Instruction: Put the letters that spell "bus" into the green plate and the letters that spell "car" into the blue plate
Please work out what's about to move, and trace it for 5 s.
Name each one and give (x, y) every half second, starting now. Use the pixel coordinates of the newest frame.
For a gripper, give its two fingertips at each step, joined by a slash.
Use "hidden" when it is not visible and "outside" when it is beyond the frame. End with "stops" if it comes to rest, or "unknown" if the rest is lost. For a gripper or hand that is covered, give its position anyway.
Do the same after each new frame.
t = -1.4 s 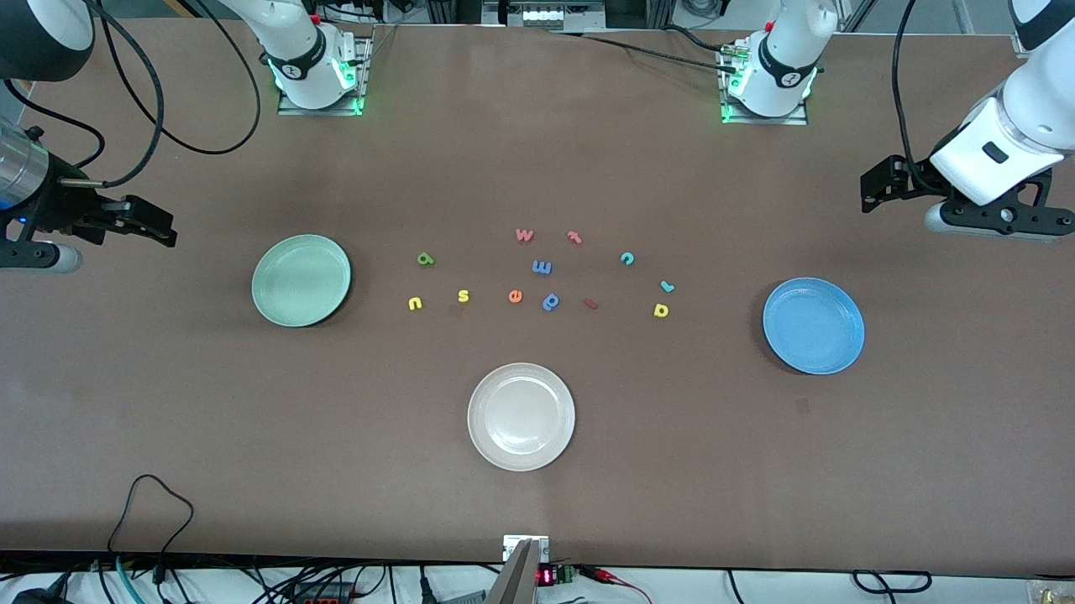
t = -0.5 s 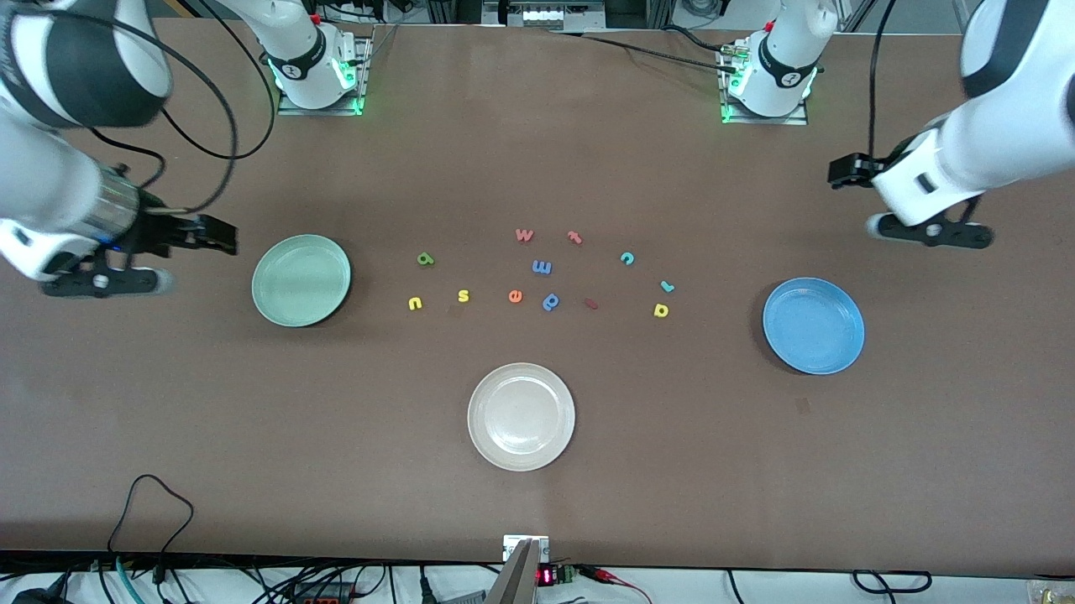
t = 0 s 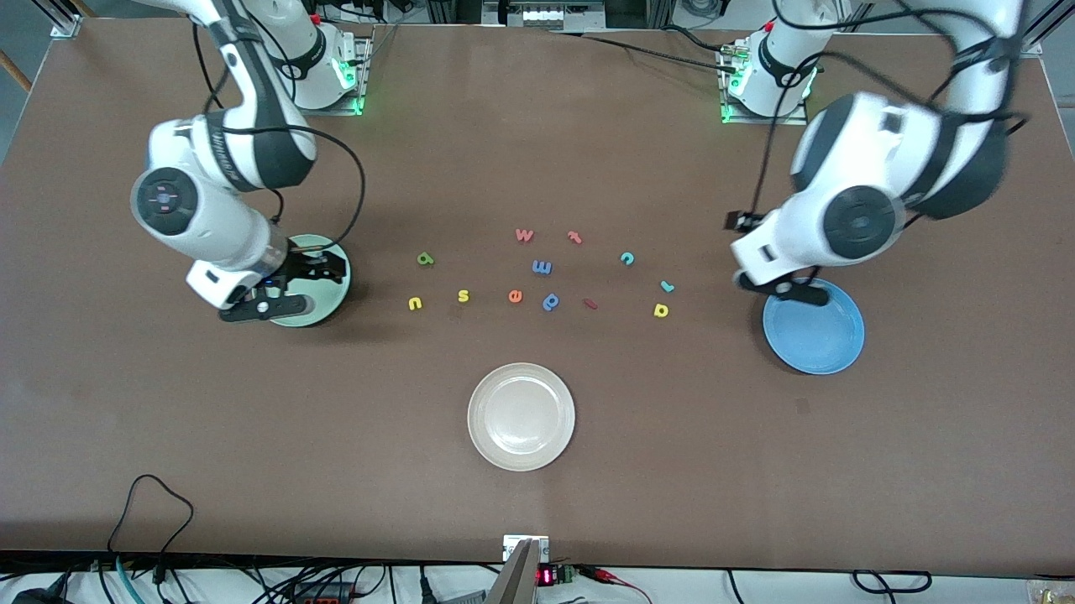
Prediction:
yellow letter a: (660, 310) hidden hidden hidden hidden hidden hidden hidden (808, 317) stops
robot's left gripper: (739, 228)/(793, 239) (665, 301)/(710, 315) (642, 303)/(673, 313) (647, 308)/(665, 314) (682, 299)/(695, 303) (782, 303)/(796, 306) (799, 316)/(818, 321) (750, 295)/(798, 304) (670, 291)/(713, 279) (657, 293)/(687, 282) (658, 288)/(666, 285)
robot's right gripper: (288, 285)/(338, 279) (341, 289)/(382, 283) (375, 302)/(405, 297) (394, 305)/(423, 301) (399, 307)/(427, 302) (402, 308)/(427, 303) (410, 308)/(422, 306) (390, 311)/(403, 310) (297, 285)/(309, 285) (275, 279)/(304, 277) (299, 291)/(346, 287)

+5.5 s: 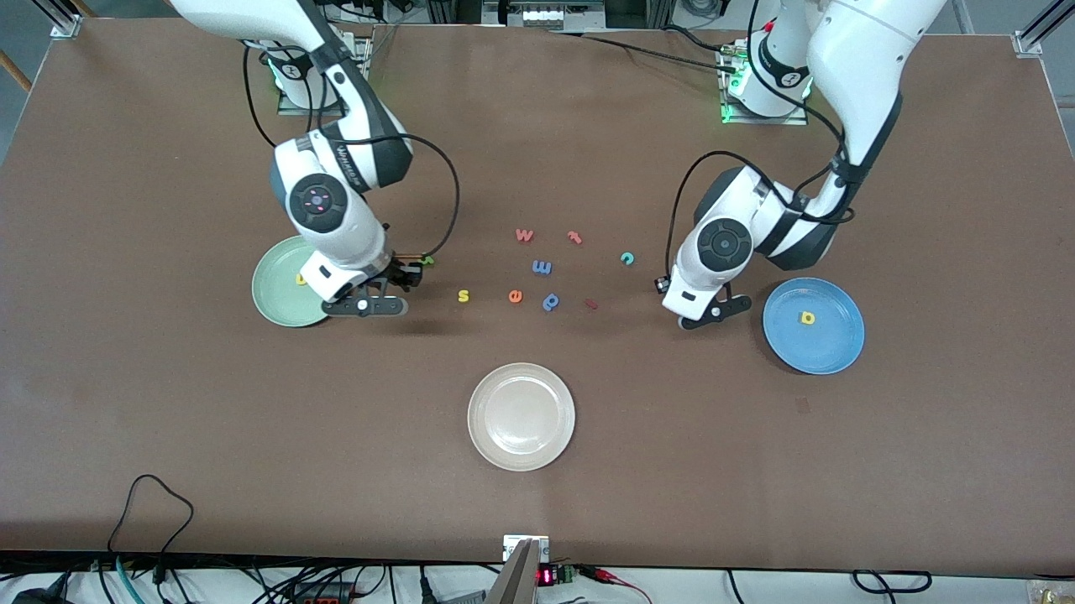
yellow letter s: (464, 295) (464, 295) (464, 295) (464, 295) (464, 295) (438, 305) hidden hidden hidden (302, 292) (302, 292)
robot's left gripper: (680, 283)/(685, 281) (768, 297)/(773, 296) (787, 300)/(794, 300) (751, 295)/(782, 292) (639, 267)/(684, 269) (608, 243)/(648, 254) (613, 251)/(645, 262) (621, 255)/(635, 260) (640, 263)/(652, 266) (737, 288)/(751, 293) (813, 314)/(827, 320)
robot's right gripper: (383, 287)/(407, 287) (435, 292)/(457, 292) (456, 295)/(476, 296) (456, 293)/(477, 293) (460, 293)/(473, 293) (456, 298)/(465, 298) (339, 298)/(349, 298) (290, 281)/(312, 282) (316, 283)/(360, 277) (382, 269)/(413, 259) (413, 270)/(439, 257)

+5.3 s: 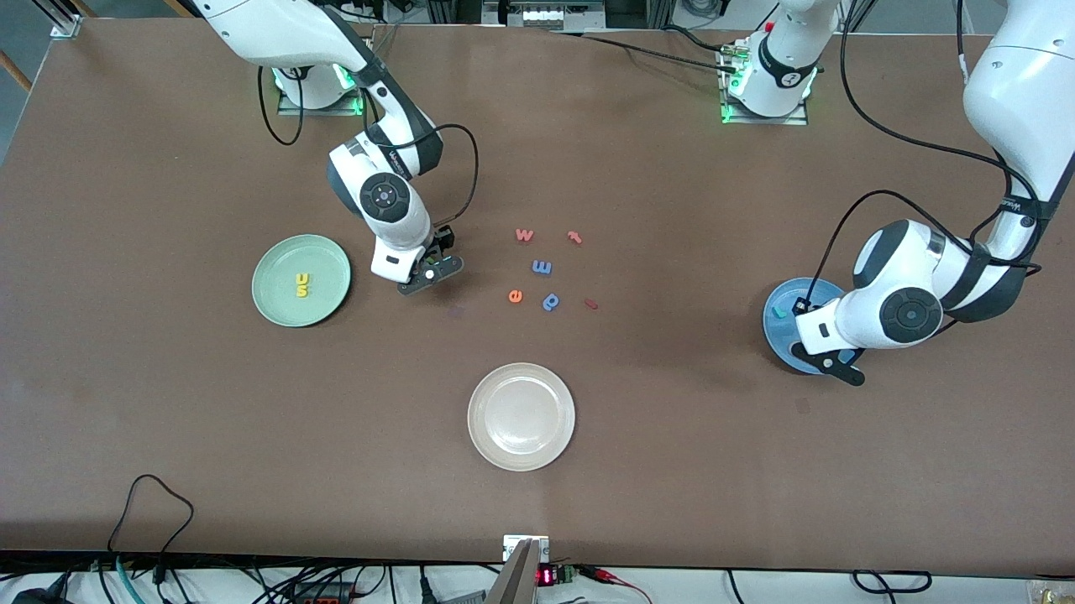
robot's left gripper: (806, 318)/(823, 327) (810, 294)/(860, 318) (865, 259)/(925, 280) (882, 267)/(950, 278) (910, 257)/(981, 261) (891, 237)/(959, 241) (886, 236)/(955, 240) (882, 230)/(950, 235) (870, 227)/(938, 233) stops
robot's right gripper: (413, 266)/(438, 254) (415, 265)/(435, 255) (415, 265)/(433, 256) (417, 265)/(431, 258) (419, 265)/(430, 260) (338, 283)/(351, 280) (294, 279)/(315, 276) (231, 283)/(284, 278) (89, 241)/(155, 247) (67, 232)/(136, 238) (68, 231)/(137, 237)

